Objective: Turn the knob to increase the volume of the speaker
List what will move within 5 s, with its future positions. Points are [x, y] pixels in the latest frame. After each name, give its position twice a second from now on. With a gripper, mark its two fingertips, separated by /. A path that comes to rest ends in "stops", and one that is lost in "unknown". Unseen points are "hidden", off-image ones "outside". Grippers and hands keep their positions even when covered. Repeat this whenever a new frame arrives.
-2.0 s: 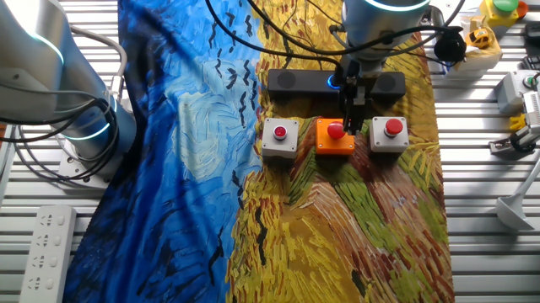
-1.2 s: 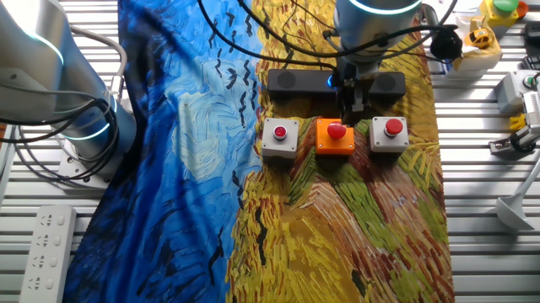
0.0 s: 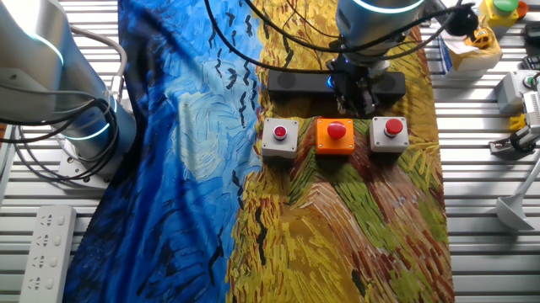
gripper: [343, 110]/[343, 110] [343, 110]/[343, 110] [343, 110]/[343, 110] [343, 110]/[343, 110] [343, 111]/[343, 111] [343, 110]/[343, 110] [343, 111]/[343, 111] [345, 92]/[345, 92] [343, 85]/[343, 85] [343, 85]/[343, 85] [344, 73]/[344, 73]

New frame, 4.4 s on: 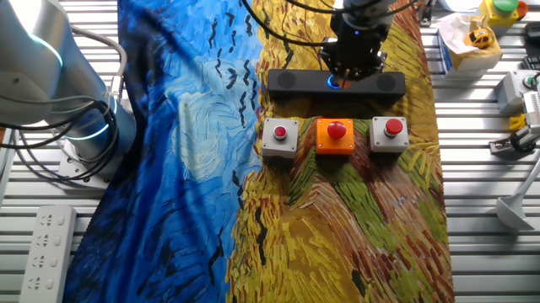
gripper: [343, 85]/[343, 85] [343, 81]/[343, 81] [341, 62]/[351, 63] [331, 58]/[360, 63] [325, 56]/[368, 60] [325, 54]/[369, 61] [328, 57]/[363, 63] [328, 68]/[363, 73] [322, 68]/[366, 75] [321, 66]/[365, 73] [317, 73]/[350, 77]

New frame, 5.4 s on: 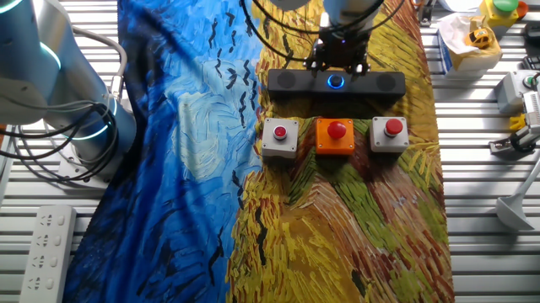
gripper: [317, 78]/[350, 81] [316, 80]/[349, 82] [320, 81]/[345, 83] [323, 82]/[342, 83] [325, 82]/[341, 83] [328, 82]/[338, 83] [328, 80]/[337, 84] [330, 79]/[336, 85] [332, 78]/[334, 86] [332, 76]/[335, 87] [329, 69]/[339, 91]

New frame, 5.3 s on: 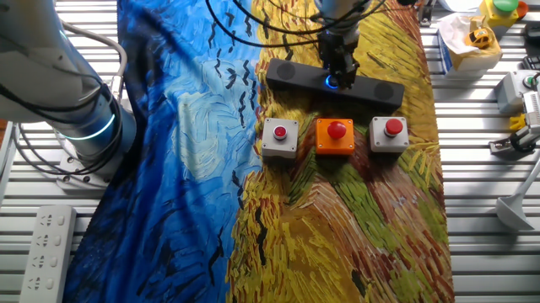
gripper: [327, 71]/[341, 89] [322, 75]/[345, 85] [321, 80]/[346, 80] [321, 86]/[345, 79] [323, 87]/[341, 81] [327, 84]/[338, 83] [328, 83]/[338, 85] [329, 82]/[337, 87] [331, 81]/[335, 88] [333, 80]/[333, 89] [334, 76]/[332, 92]

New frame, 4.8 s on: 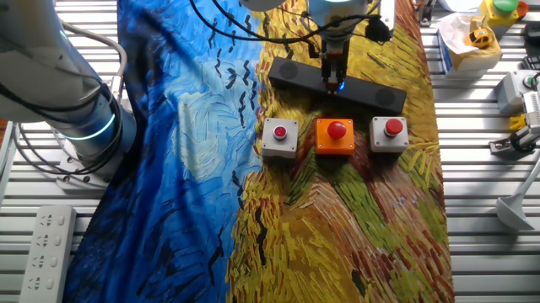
gripper: [334, 79]/[333, 89] [334, 73]/[332, 94] [330, 73]/[335, 94] [325, 76]/[341, 91] [321, 81]/[345, 88] [321, 87]/[347, 84] [321, 90]/[345, 81] [321, 88]/[344, 80] [320, 89]/[344, 82] [321, 89]/[345, 82] [327, 86]/[340, 84]

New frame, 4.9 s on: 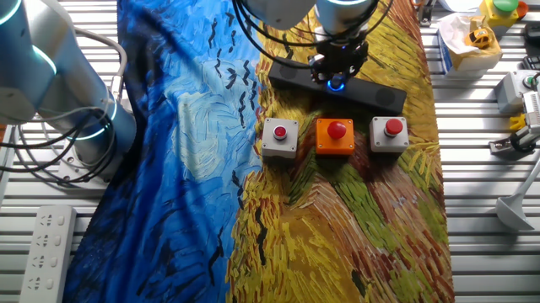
grey box with red button: [389, 135] [389, 136] [389, 136] [389, 138] [389, 142] [388, 146] stops
gripper: [324, 88]/[343, 83] [328, 86]/[338, 84] [327, 84]/[337, 85] [329, 82]/[337, 87] [331, 81]/[335, 88] [333, 81]/[333, 90] [334, 78]/[333, 95] [332, 67]/[335, 94] [327, 68]/[339, 86] [329, 73]/[337, 79] [334, 78]/[334, 78]

